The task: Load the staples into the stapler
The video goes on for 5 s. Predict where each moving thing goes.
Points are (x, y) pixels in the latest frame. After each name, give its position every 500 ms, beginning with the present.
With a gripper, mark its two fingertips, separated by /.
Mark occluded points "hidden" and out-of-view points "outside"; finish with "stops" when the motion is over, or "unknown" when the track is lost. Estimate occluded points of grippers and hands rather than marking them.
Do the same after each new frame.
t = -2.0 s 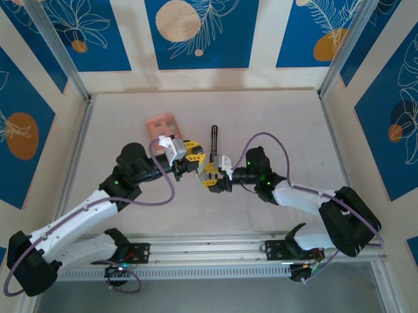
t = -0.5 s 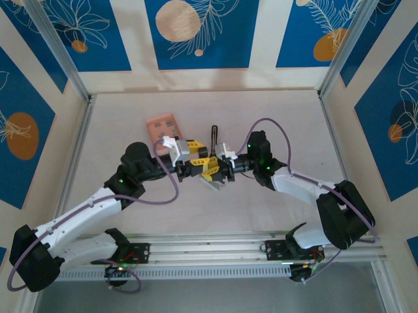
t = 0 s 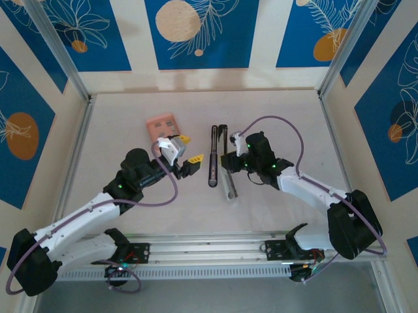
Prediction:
pink tray: (165, 134) (165, 134) (165, 134) (165, 134) (165, 134) (165, 134) (165, 134) (166, 137) (173, 151) (178, 162) (179, 163)
robot's left gripper: (191, 140)/(202, 155) (190, 144)/(202, 157) (187, 146)/(200, 156) (187, 146)/(200, 155) (181, 145)/(194, 152) (173, 134)/(187, 139) (176, 137)/(189, 142) (179, 146)/(189, 150) (186, 164)/(196, 169) (190, 176)/(200, 181) (165, 165)/(177, 167)
robot's right gripper: (221, 158)/(224, 156) (230, 151)/(234, 151) (230, 152)/(234, 152) (228, 152)/(236, 152) (228, 151)/(235, 152) (225, 145)/(235, 146) (224, 157)/(234, 157) (223, 157)/(233, 158) (222, 158)/(232, 158) (222, 159)/(231, 159) (204, 147)/(210, 138)

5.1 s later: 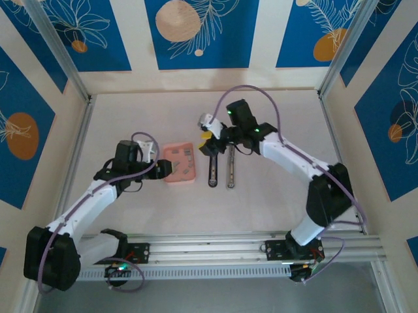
robot's left gripper: (160, 167)/(172, 166) (148, 174)/(158, 169) (148, 174)/(157, 169) (148, 175)/(157, 170) (148, 176)/(157, 170) (148, 175)/(157, 171) (147, 173)/(156, 169) (167, 168)/(177, 166) (181, 163)/(190, 162) (170, 152)/(182, 152) (149, 146)/(160, 147)
robot's right gripper: (198, 148)/(201, 138) (178, 160)/(175, 150) (179, 164)/(174, 156) (178, 166)/(174, 161) (178, 167)/(176, 164) (177, 166)/(176, 165) (183, 160)/(182, 157) (210, 170)/(210, 168) (234, 177)/(237, 175) (227, 170)/(234, 169) (222, 164)/(229, 163)

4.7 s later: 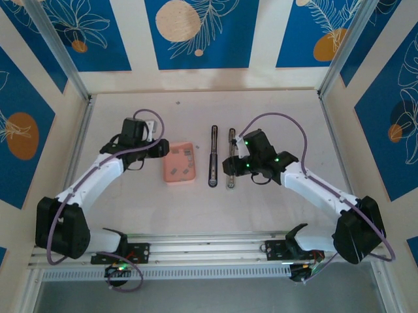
staple strip: (174, 171) (174, 171) (174, 171) (174, 171) (174, 171) (174, 171) hidden hidden (208, 200) stops
robot's left gripper: (155, 147)/(167, 147) (154, 150)/(164, 152) (170, 162)/(177, 165) (173, 167)/(179, 169) (173, 168)/(179, 171) (175, 169)/(178, 170) (176, 160)/(179, 161) (197, 181)/(200, 182) (208, 197)/(212, 198) (208, 197)/(216, 199) (191, 177)/(201, 180)
robot's right gripper: (225, 166)/(232, 165) (220, 164)/(227, 163) (219, 164)/(226, 163) (218, 165)/(225, 165) (218, 165)/(225, 165) (219, 165)/(226, 165) (220, 166)/(227, 165) (232, 169)/(239, 170) (240, 174)/(247, 176) (239, 181)/(246, 183) (222, 187)/(231, 189)

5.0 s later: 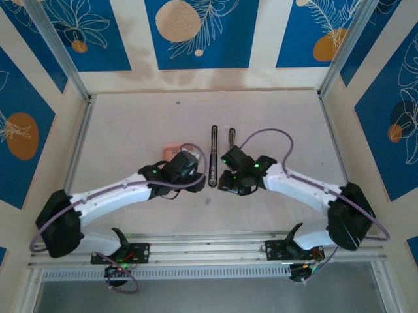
staple strip: (208, 202) (208, 202) (208, 202) (208, 202) (210, 200) (213, 187) (213, 177) (213, 178) (213, 178) (212, 179) hidden
robot's left gripper: (192, 177)/(202, 180) (169, 178)/(180, 180) stops
robot's right gripper: (223, 187)/(231, 189) (208, 197)/(217, 198) (206, 200)/(213, 200) (207, 200)/(212, 200) (209, 199)/(212, 199) (209, 177)/(213, 177) (213, 171)/(216, 171) stops

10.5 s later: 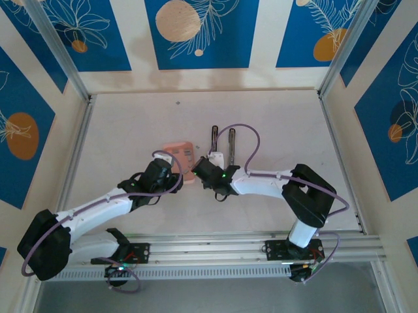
robot's left gripper: (169, 176)/(179, 177) (169, 176)/(179, 177) (169, 177)/(179, 177) (169, 177)/(179, 177) (169, 177)/(179, 177) (169, 177)/(179, 177) (169, 177)/(179, 177) (169, 177)/(180, 178) (169, 177)/(180, 177) (168, 175)/(178, 176) (162, 171)/(172, 169)
robot's right gripper: (211, 176)/(214, 176) (212, 175)/(215, 174) (212, 174)/(215, 174) (212, 175)/(215, 175) (212, 172)/(215, 171) (212, 172)/(215, 172) (212, 173)/(215, 173) (213, 175)/(216, 175) (213, 177)/(217, 176) (210, 170)/(217, 170) (195, 159)/(203, 158)

